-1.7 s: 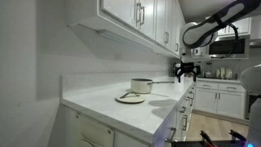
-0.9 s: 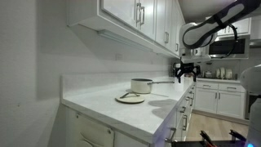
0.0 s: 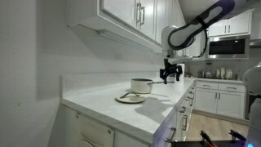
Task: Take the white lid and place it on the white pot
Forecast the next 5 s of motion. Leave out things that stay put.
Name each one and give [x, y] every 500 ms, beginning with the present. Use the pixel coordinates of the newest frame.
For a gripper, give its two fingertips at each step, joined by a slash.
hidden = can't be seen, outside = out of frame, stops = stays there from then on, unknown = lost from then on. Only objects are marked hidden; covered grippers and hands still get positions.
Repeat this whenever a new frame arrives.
gripper: [177, 81]/[166, 84] [166, 81]/[157, 84] [159, 82]/[153, 86] [156, 81]/[154, 84] [153, 81]/[156, 84] [145, 83]/[150, 86] [137, 85]/[142, 87] [130, 87]/[136, 89] [129, 91]/[135, 92] [129, 94]/[135, 95] [129, 95]/[133, 96]

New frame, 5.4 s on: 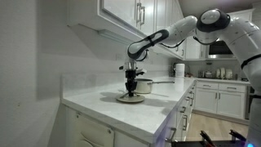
white pot lid: [130, 98] [130, 98] [130, 98] [129, 95] [129, 91] [128, 80] [131, 75] [134, 73] [137, 73] [139, 72] [141, 72]
gripper: [130, 96]/[132, 96] [130, 96]/[132, 96] [130, 96]/[131, 96] [129, 95]/[130, 95] [129, 90]/[130, 90] [129, 78]/[129, 79] [131, 74]/[131, 74] [134, 72]/[133, 73] [137, 72]/[136, 72] [140, 70]/[139, 70] [141, 71]/[139, 71]

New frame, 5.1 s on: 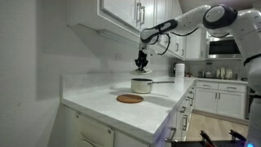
white pot lid: [141, 72] [141, 73] [144, 74] [144, 76] [144, 77] [143, 78] [142, 79] stops
gripper: [141, 71]/[139, 71] [142, 72]/[140, 72] [144, 74]/[142, 73] [145, 76]/[143, 75] [144, 76]/[142, 76] [144, 78]/[142, 77] [143, 78]/[141, 78] stops

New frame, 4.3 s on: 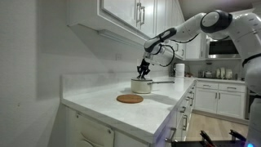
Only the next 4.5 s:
gripper: [142, 78]/[140, 78] [142, 78]/[140, 78] [142, 78]/[140, 78] [142, 79]/[140, 78] [143, 79]/[141, 78] [145, 76]/[139, 75] [146, 74]/[138, 72] [148, 71]/[140, 70] [152, 65]/[144, 65] [156, 61]/[146, 62]

